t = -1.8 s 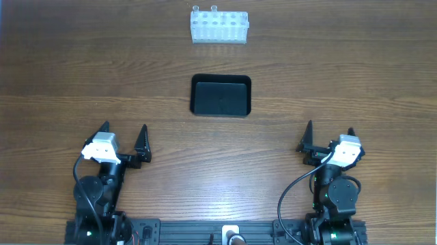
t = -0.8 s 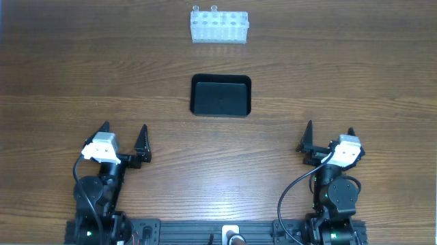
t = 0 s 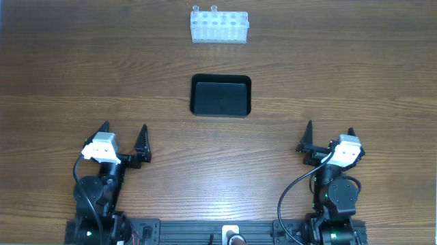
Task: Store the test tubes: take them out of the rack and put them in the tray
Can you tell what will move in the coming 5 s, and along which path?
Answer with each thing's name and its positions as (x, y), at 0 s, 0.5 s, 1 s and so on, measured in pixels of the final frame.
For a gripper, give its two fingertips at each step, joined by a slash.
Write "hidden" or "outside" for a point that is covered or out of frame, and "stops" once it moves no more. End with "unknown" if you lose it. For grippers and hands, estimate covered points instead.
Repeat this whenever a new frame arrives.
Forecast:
robot's left gripper: (109, 122)/(144, 125) (108, 122)/(143, 125) (95, 103)/(134, 107) (108, 34)/(147, 37) (150, 8)/(185, 9) (167, 6)/(199, 6) (172, 1)/(204, 1) (178, 6)/(206, 6) (184, 1)/(200, 1) (187, 2)/(200, 2) (191, 5)/(199, 5)

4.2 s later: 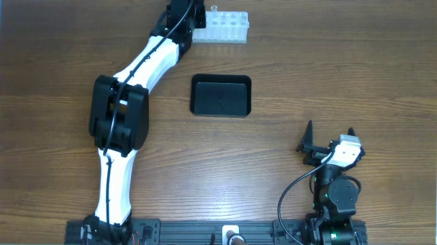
clear test tube 1: (197, 22) (197, 22) (198, 22) (198, 22) hidden hidden (204, 77) (203, 89) (201, 94) stops
robot's left gripper: (186, 2)/(199, 1) (189, 2)/(200, 2) (193, 6)/(200, 6) (196, 5)/(199, 5) outside (184, 16)/(188, 15) (204, 66)/(207, 66) (201, 74)/(205, 74) (201, 77)/(204, 77) stops

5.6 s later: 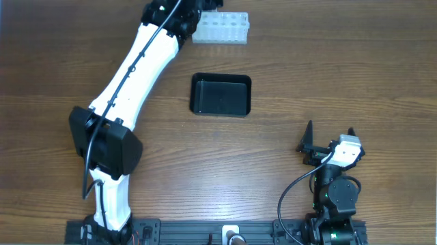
robot's left gripper: outside outside outside/(223, 1) (196, 0)/(221, 3) (199, 1)/(220, 4) (203, 2)/(219, 4) (209, 5)/(218, 7) (212, 6)/(217, 7) (214, 5)/(218, 6) outside outside

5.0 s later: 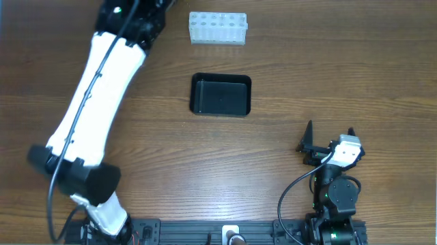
clear test tube 2: hidden (208, 63) (209, 80) (209, 86) (210, 90) (211, 93) stops
robot's left gripper: outside (206, 48)/(210, 48) (209, 67)/(212, 67) (209, 72)/(212, 72) (211, 76)/(214, 76) (210, 78)/(214, 78) (206, 77)/(219, 77) outside (84, 66)/(126, 64) (93, 110)/(132, 112) (104, 122)/(140, 124)

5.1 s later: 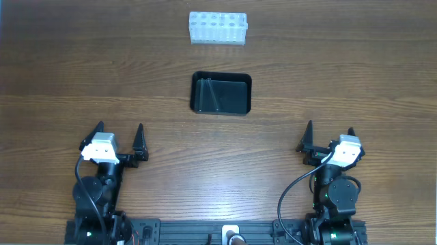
robot's right gripper: (312, 122)/(349, 128) (312, 122)/(349, 128) (312, 122)/(349, 128) (312, 122)/(349, 128) (313, 114)/(351, 120) (294, 62)/(332, 63) (226, 44)/(258, 38) (197, 28)/(227, 25) (201, 19)/(230, 19) (205, 16)/(232, 17) (212, 16)/(233, 17)

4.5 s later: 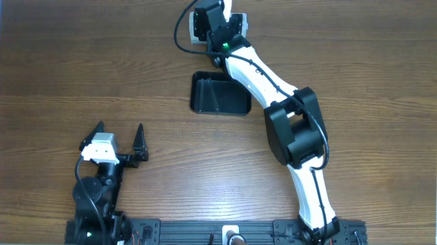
clear test tube 3: hidden hidden hidden hidden hidden hidden hidden hidden (227, 69) (229, 96) (226, 95)
robot's right gripper: (205, 16)/(232, 17) (212, 16)/(233, 17) (217, 17)/(230, 17) (219, 18)/(229, 19) (220, 20)/(227, 20) (222, 18)/(225, 18) (222, 18)/(225, 18) outside (226, 56)/(230, 56) (231, 85)/(235, 85) (227, 85)/(232, 86)

